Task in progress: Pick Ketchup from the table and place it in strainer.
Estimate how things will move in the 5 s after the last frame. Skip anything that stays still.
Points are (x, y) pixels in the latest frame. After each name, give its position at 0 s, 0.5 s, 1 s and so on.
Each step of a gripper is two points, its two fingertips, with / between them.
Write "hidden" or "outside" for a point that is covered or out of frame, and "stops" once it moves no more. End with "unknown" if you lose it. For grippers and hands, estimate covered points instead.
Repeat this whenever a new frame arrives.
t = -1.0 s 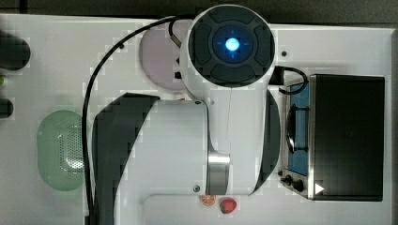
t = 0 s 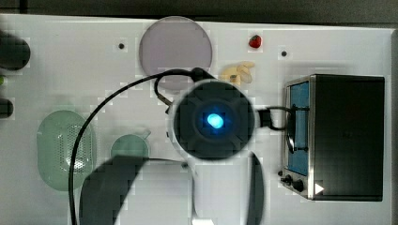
red ketchup bottle: hidden hidden hidden (186, 129) (188, 127) (192, 123) (191, 118) (154, 108) (100, 119) (58, 144) (69, 144)
gripper: (219, 142)/(184, 119) (206, 142)/(172, 137) (208, 131)/(176, 134) (204, 131)/(176, 134) (203, 144)/(178, 147) (202, 141)/(184, 143) (202, 137)/(182, 140) (174, 132)/(148, 135) (96, 153)/(70, 155) (58, 171)/(32, 171) (71, 168)/(40, 167)

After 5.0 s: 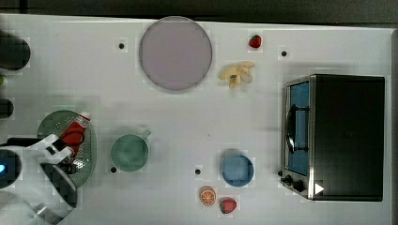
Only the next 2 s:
gripper: (69, 168)/(39, 167) (76, 160)/(45, 157) (96, 132)/(61, 123) (181, 131)/(152, 106) (234, 152)/(205, 116)

